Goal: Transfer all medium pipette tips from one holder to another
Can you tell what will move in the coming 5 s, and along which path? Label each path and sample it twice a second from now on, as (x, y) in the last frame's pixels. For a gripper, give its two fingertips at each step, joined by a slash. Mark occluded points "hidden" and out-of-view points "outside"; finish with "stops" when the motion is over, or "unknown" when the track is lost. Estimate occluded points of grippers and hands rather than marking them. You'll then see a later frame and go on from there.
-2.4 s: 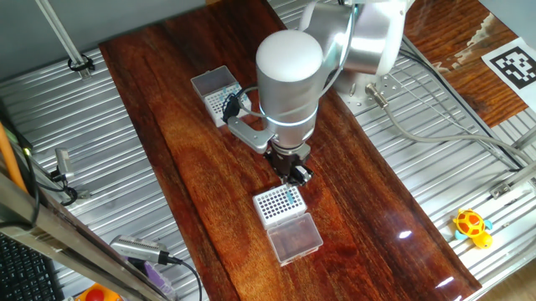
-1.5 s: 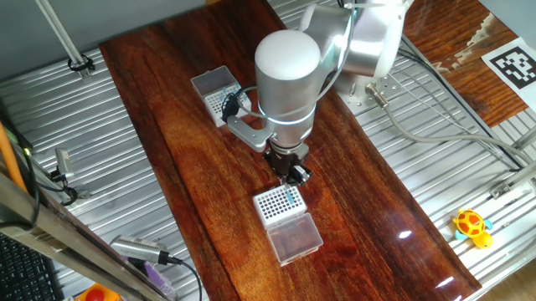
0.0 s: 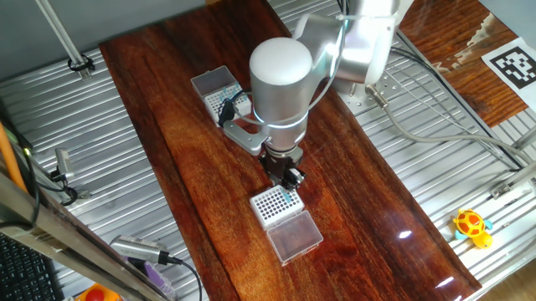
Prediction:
gripper: (283, 187)/(280, 185) (275, 172)/(268, 168) (264, 143)/(257, 141) (263, 133)/(257, 131) (252, 121)/(251, 121) (234, 99)/(234, 99) (228, 99)/(222, 97) (220, 94)/(214, 92) (222, 96)/(216, 94) stops

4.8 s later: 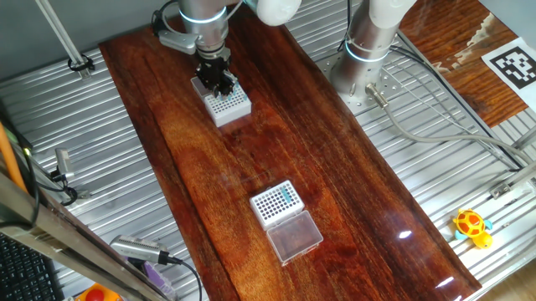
blue pipette tip: (222, 96) (223, 92) (223, 88) (224, 88) (231, 103) (244, 127) (252, 135) (256, 142) (263, 155) (276, 175) (278, 181)
gripper: (223, 98)/(217, 96) (221, 96)/(220, 96) (221, 89)/(220, 89) (223, 81)/(221, 81) (229, 101)/(227, 101) (246, 123)/(244, 122) (253, 131)/(251, 130) (253, 131)/(251, 130) (264, 151)/(262, 151) (276, 169)/(274, 168) (279, 176)/(278, 175)

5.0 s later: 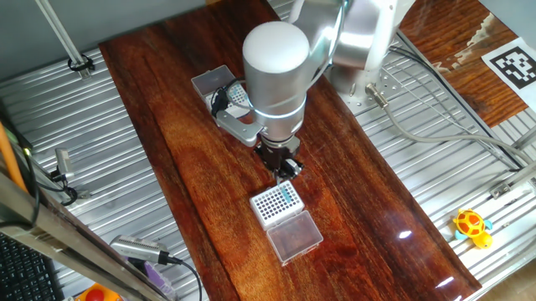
gripper: (279, 176)/(278, 175) (280, 175)/(278, 174) (280, 176)/(278, 175) (281, 177)/(279, 176) (280, 178)/(279, 177) (280, 180)/(278, 179) (280, 182)/(277, 180) (275, 174)/(271, 171) (259, 142)/(259, 142) (259, 119)/(256, 118) (257, 118)/(251, 115)

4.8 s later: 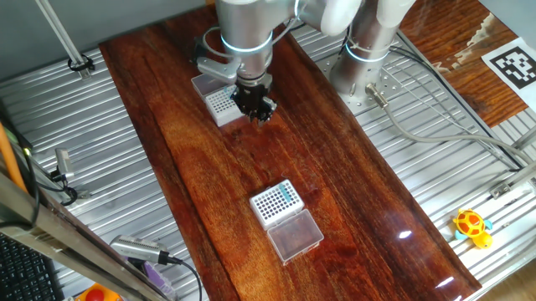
gripper: (259, 122)/(253, 120) (247, 102)/(241, 100) (231, 92)/(225, 89) (228, 92)/(226, 92) (229, 92)/(226, 91) (228, 92)/(226, 92) (228, 92)/(226, 91) (231, 89)/(225, 87) (230, 91)/(224, 89) (231, 93)/(225, 91) (231, 95)/(225, 93)

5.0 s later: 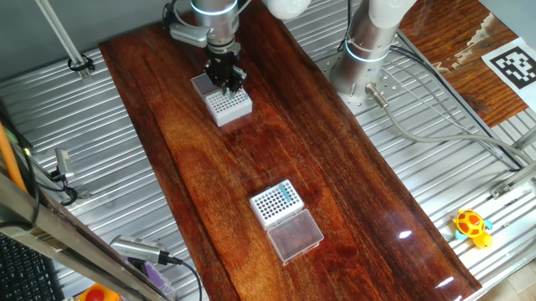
blue pipette tip: (229, 94) (229, 94) (229, 94) (229, 92) (229, 90) (231, 92) (241, 114) (250, 129) (257, 141) stops
gripper: (231, 95)/(225, 93) (232, 96)/(226, 94) (232, 97)/(227, 95) (230, 96)/(228, 96) (229, 89)/(228, 88) (227, 84)/(226, 83) (235, 105)/(233, 105) (254, 131)/(252, 130) (258, 135)/(256, 134) stops

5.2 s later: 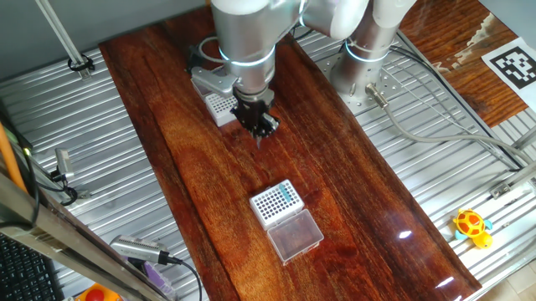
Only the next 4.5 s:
blue pipette tip: (258, 142) (269, 172) (278, 195) (279, 195) (280, 196) stops
gripper: (260, 141)/(258, 140) (271, 177)/(270, 176) (278, 192)/(276, 191) (280, 194)/(278, 192) (282, 193)/(280, 191) stops

